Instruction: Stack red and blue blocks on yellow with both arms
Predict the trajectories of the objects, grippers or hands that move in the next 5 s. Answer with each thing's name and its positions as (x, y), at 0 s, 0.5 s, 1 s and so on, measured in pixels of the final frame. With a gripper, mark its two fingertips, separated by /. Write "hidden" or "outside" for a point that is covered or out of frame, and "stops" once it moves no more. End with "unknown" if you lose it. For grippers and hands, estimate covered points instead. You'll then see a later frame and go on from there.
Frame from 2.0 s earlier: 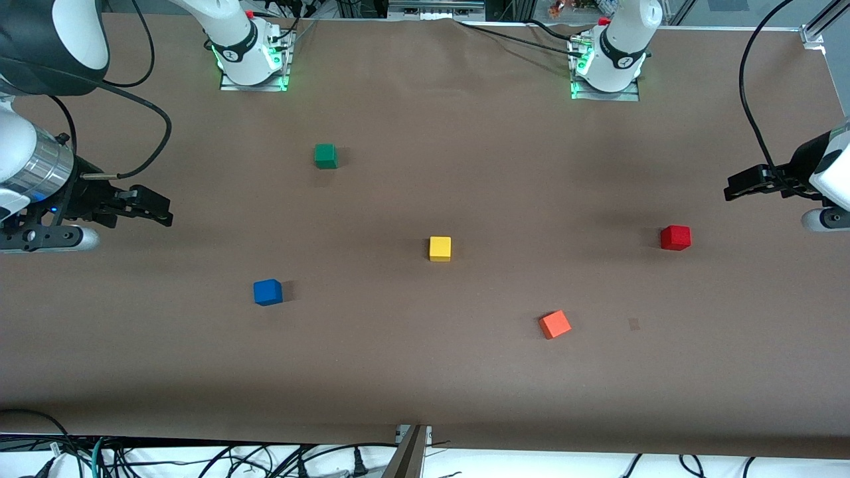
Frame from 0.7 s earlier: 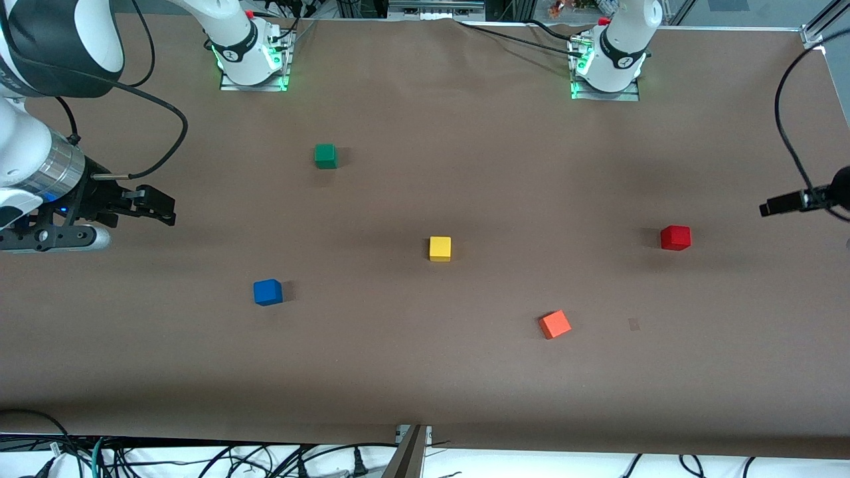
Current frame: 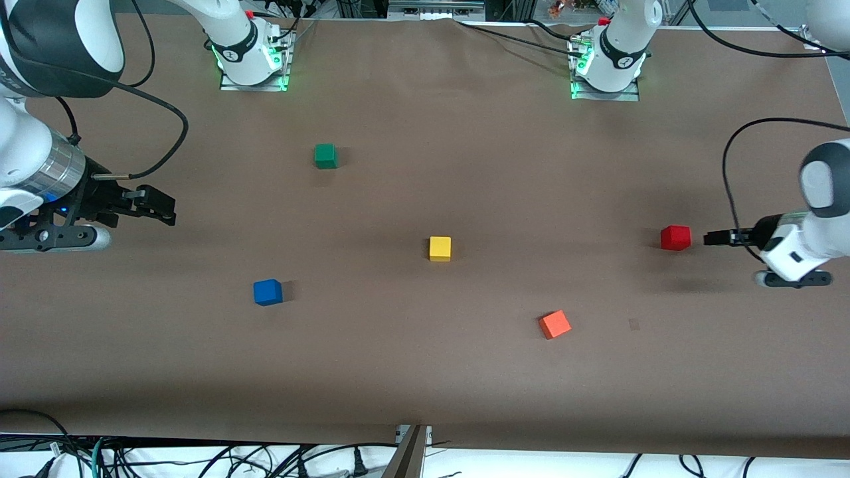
red block: (676, 238) (676, 238) (676, 238) (674, 238) (668, 242) (646, 253) (564, 254) hidden hidden (440, 243) (440, 243)
robot's left gripper: (707, 241)/(746, 240) (676, 234)/(712, 235) (663, 230)/(698, 232) (660, 233)/(695, 235) (665, 235)/(685, 236) (646, 250)/(667, 252) (553, 248)/(575, 246) (465, 248)/(486, 247) (438, 238)/(459, 237) (432, 233)/(453, 233) (428, 238)/(449, 238)
robot's right gripper: (119, 223)/(172, 221) (119, 223)/(172, 221) (119, 223)/(172, 221) (119, 223)/(172, 221) (119, 223)/(172, 221) (120, 223)/(172, 221) (120, 223)/(172, 221) (121, 223)/(174, 221) (169, 250)/(217, 248) (223, 284)/(262, 283) (241, 300)/(277, 297)

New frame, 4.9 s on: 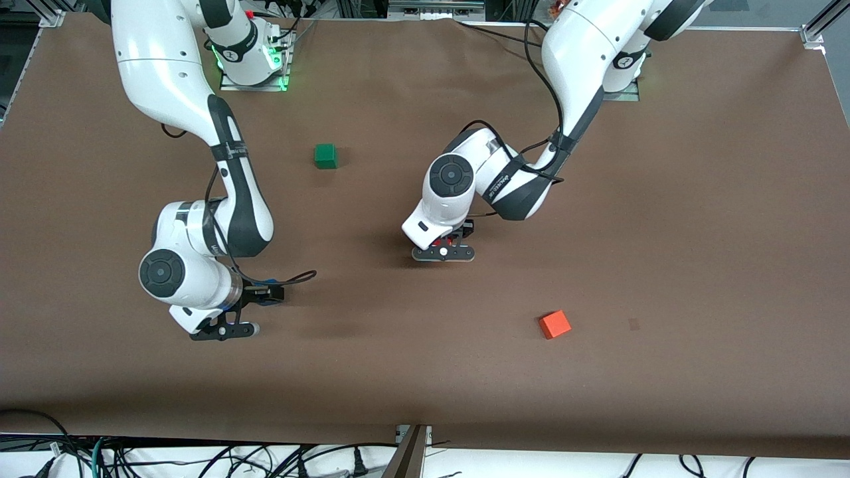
blue block: (268, 292) (268, 292) (266, 293) (272, 295) (361, 259) (424, 226) (439, 222) (440, 229) stops
robot's left gripper: (428, 237)/(449, 238) (428, 239)/(450, 240) (432, 242)/(470, 241) (527, 263)/(575, 257) (687, 279)/(739, 270) (768, 261)/(822, 250) (779, 246)/(832, 234) (775, 242)/(828, 230) stops
robot's right gripper: (240, 300)/(277, 298) (245, 297)/(279, 293) (254, 297)/(274, 295) (261, 298)/(282, 295) (342, 269)/(365, 266) (415, 222)/(438, 222) (421, 223)/(444, 223) (428, 234)/(451, 234) (428, 235)/(453, 234) (417, 235)/(456, 235) (347, 230)/(392, 232)

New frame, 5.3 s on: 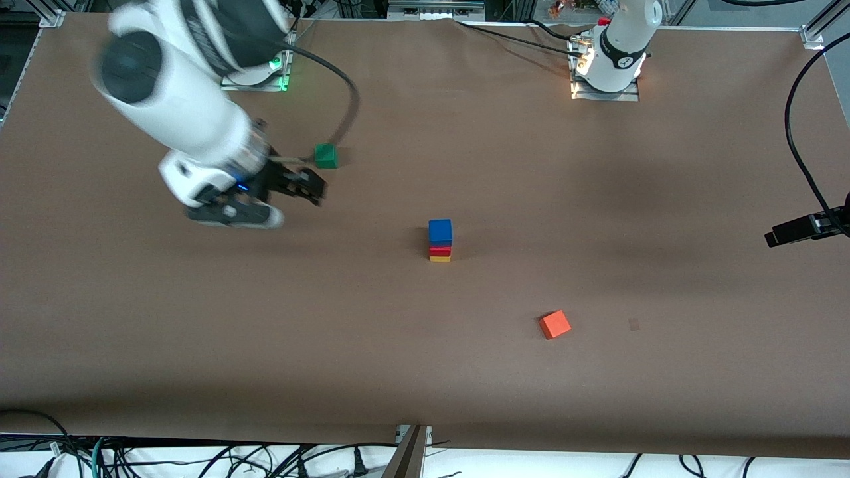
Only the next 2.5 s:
robot's right gripper: (271, 200)/(318, 202) (187, 183)/(235, 183) (188, 199)/(236, 197) (206, 201)/(254, 197) (172, 203)/(220, 198) (140, 201)/(189, 195)

